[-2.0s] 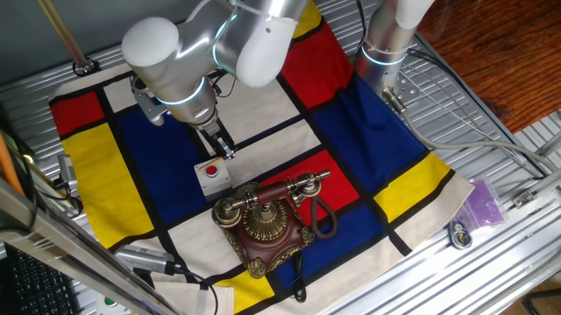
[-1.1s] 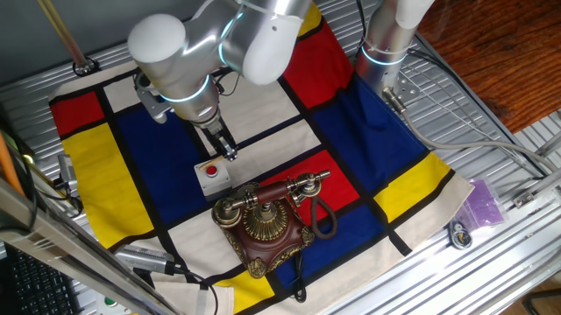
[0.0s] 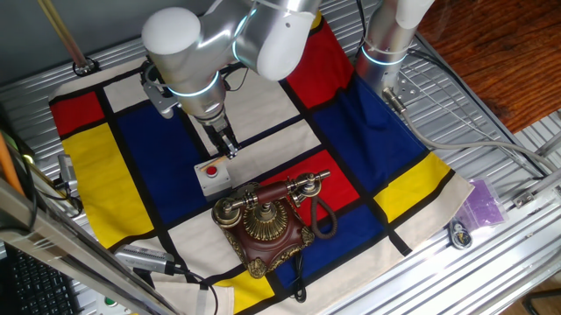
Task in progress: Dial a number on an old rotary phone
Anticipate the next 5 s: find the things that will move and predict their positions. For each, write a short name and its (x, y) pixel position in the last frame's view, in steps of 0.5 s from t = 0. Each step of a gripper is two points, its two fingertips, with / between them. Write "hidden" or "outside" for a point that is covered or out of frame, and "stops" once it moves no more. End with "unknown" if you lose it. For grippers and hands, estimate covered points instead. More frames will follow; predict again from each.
thin wooden stick: (215, 162) (215, 162) (216, 161) (222, 162) (230, 164) (237, 165) (243, 168) (247, 173) (247, 178) (247, 181) (248, 183)
gripper: (232, 156)/(230, 154) (229, 152)/(228, 151) (224, 147)/(222, 146) (223, 147)/(220, 147) (226, 151)/(223, 152) (229, 153)/(227, 154) (230, 153)/(228, 155) (230, 154)/(228, 156) (232, 160)/(230, 162) (233, 162)/(231, 164) (234, 165)/(232, 167)

